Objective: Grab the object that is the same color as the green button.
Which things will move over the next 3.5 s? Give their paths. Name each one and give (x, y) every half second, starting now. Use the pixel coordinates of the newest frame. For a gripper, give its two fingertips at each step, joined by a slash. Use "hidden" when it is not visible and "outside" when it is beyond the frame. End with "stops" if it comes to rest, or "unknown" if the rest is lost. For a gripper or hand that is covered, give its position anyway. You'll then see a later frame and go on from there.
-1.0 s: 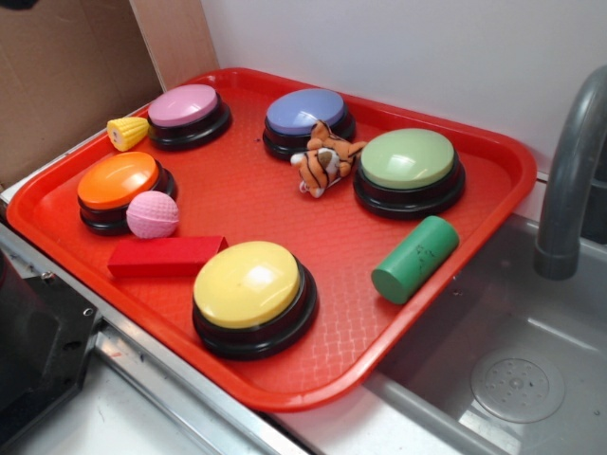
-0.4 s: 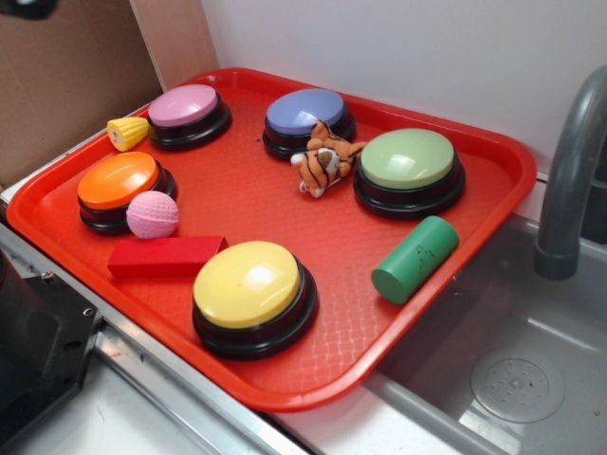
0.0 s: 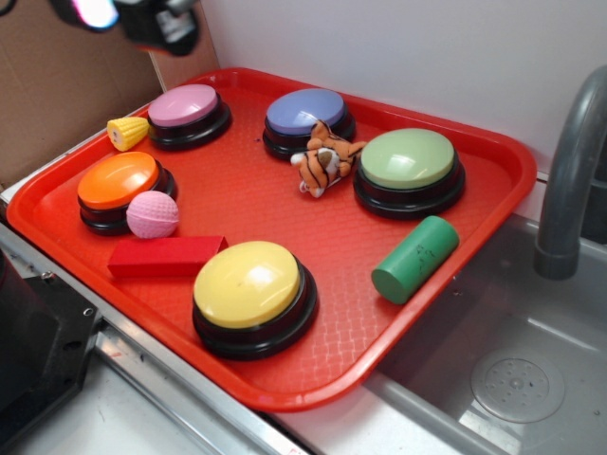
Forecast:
green cylinder block: (415, 259) (415, 259) (415, 259) (416, 254) (405, 247) (350, 201) (280, 130) (224, 72)
robot's right gripper: (111, 37)/(174, 51) (250, 123)/(326, 135) (329, 197)/(410, 210) (361, 248)/(441, 264) (372, 249)/(442, 262) (360, 251)/(413, 260) (315, 200)/(366, 212) (185, 58)/(233, 71)

